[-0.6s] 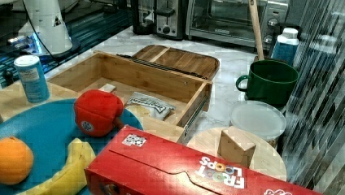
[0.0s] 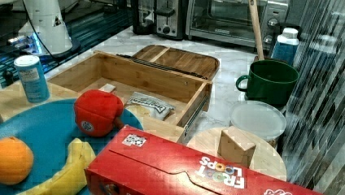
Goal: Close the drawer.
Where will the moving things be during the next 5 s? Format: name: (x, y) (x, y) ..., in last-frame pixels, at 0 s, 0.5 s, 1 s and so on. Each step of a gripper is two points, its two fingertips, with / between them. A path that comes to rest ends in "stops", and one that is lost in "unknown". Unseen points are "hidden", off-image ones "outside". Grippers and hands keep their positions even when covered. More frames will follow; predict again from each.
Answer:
wooden drawer with black handle: (137, 96) (137, 96) (137, 96) (137, 96) (137, 96) (137, 96) (137, 96) (137, 96) (130, 102) (121, 109) (111, 117)
robot gripper: outside outside (168, 9)/(170, 9) (169, 17)/(171, 17) (170, 30)/(173, 30) (170, 43)/(173, 43) (164, 53)/(167, 53) (157, 64)/(160, 64) (150, 71)/(154, 71) (144, 78)/(147, 78) (135, 85)/(138, 86)

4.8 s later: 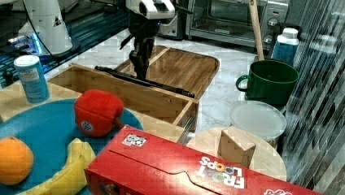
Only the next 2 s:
wooden drawer with black handle: (115, 114) (104, 123) (93, 133) (89, 136) (89, 136)
robot gripper: (140, 82)/(143, 82) (127, 90)/(131, 91) (115, 99)/(119, 99) (110, 103)/(114, 103) (110, 103)/(114, 103)

